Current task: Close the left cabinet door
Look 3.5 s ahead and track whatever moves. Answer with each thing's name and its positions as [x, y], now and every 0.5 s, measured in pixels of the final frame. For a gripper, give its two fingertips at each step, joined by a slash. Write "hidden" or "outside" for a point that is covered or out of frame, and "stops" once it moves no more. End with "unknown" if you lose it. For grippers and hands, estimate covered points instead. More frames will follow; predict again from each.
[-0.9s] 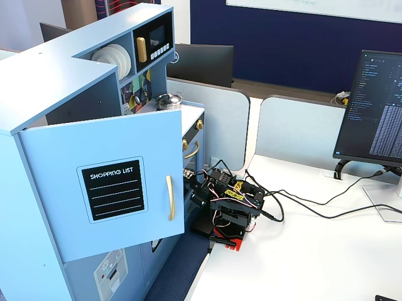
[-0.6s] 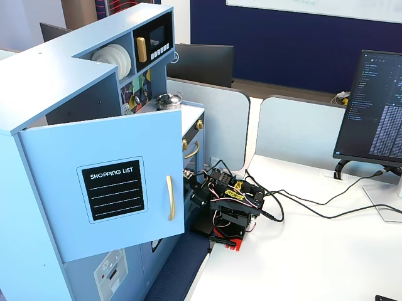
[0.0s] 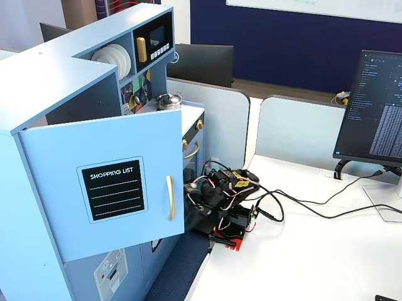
blue cabinet door with shopping list: [110, 183] [110, 183] [110, 183] [107, 177] [91, 168] [82, 162] stops
black robot gripper: [183, 228]/[189, 231] [219, 259]/[229, 262] [186, 266]/[196, 271] [155, 250]/[164, 254] [136, 215]/[140, 221] [136, 197]/[138, 203] [165, 204]/[167, 208] [188, 209]/[190, 212]

